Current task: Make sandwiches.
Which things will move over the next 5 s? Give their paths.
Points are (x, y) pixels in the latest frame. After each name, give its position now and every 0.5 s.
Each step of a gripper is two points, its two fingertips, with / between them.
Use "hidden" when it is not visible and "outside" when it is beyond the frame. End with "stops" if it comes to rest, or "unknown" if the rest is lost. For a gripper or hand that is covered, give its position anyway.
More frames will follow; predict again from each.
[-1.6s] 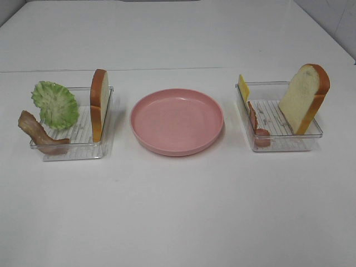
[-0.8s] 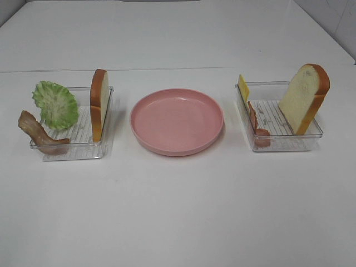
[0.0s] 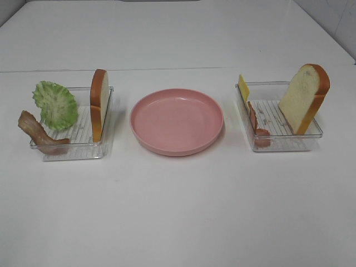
white bread slice: (100, 105) (100, 105) (100, 105) (100, 105) (100, 105) (100, 105) (100, 105) (99, 105) (96, 104) (91, 89) (103, 56)
left gripper: outside outside outside outside outside (33, 48)/(72, 44) (64, 70)/(100, 70) (84, 87)/(114, 89) (88, 89)/(102, 90) (80, 70)/(94, 72) (85, 34)/(101, 36)

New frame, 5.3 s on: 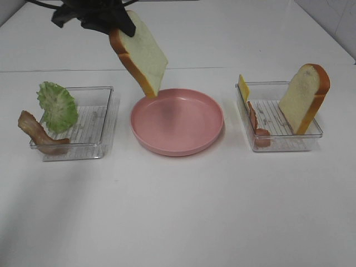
white bread slice: (140, 53) (170, 97) (180, 104) (181, 108) (177, 111) (176, 116) (175, 121) stops
left gripper: (115, 36)/(132, 36) (146, 81)/(162, 79) (157, 91)/(171, 87) (156, 96)/(174, 89) (150, 99)/(174, 89) (145, 108)/(174, 104) (131, 91)/(164, 90) (94, 60)/(131, 62) (45, 52)/(83, 52) (23, 69)/(59, 69) (30, 85)/(60, 84)

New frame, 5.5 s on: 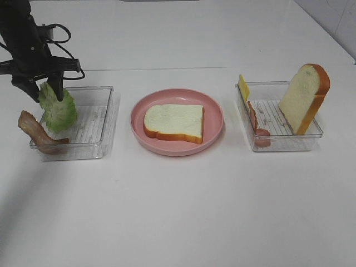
green lettuce leaf: (58, 107) (59, 101) (67, 78) (127, 53) (175, 59) (195, 94) (190, 107) (182, 112) (175, 115) stops
left gripper: (38, 102)/(61, 101) (50, 94)/(53, 94) (64, 73)/(67, 72) (121, 48)/(124, 46) (169, 54)/(173, 52) (191, 87)/(195, 86) (182, 101)/(185, 99) (165, 104)/(182, 102) (148, 103)/(180, 99) (121, 80)/(155, 81) (86, 56)/(124, 59)

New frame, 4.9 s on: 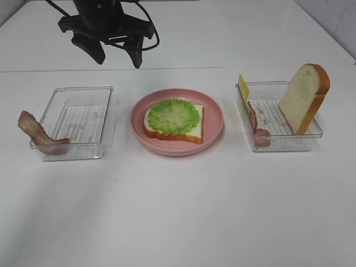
brown bacon strip: (41, 136) (41, 136) (41, 136) (41, 136) (41, 136) (41, 136) (41, 136) (42, 136) (43, 133) (55, 112) (79, 83)
left gripper: (101, 64)/(137, 68) (44, 38)/(85, 38) (0, 73)/(14, 73) (0, 104)/(19, 103) (4, 115)/(26, 114) (9, 127)/(33, 125) (15, 128)/(32, 126) (23, 125)/(29, 124) (28, 121)/(31, 121) (43, 98)/(46, 96) (70, 67)/(73, 65)

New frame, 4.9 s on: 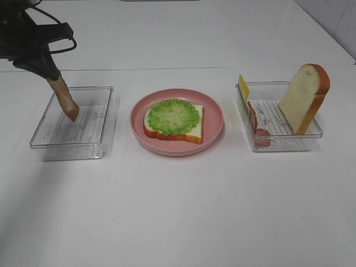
brown bacon strip: (63, 96) (123, 52) (191, 76) (194, 104) (182, 105) (176, 116) (174, 118) stops
left gripper: (55, 80)/(58, 78) (112, 35)/(116, 32) (184, 61)/(188, 58) (187, 90)/(191, 87) (170, 94)/(173, 91) (148, 107)/(171, 97) (90, 68)/(123, 62) (28, 24)/(72, 23) outside outside outside

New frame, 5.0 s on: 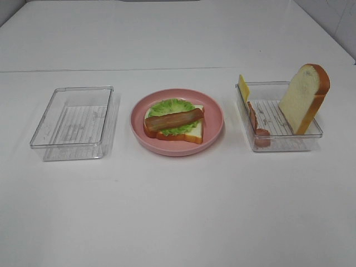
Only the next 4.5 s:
right gripper: outside outside outside outside (283, 74)/(328, 73) (264, 91)/(299, 90) (245, 107)/(271, 107) (240, 114)/(258, 114) (244, 115)/(254, 115) (247, 116)/(251, 116)

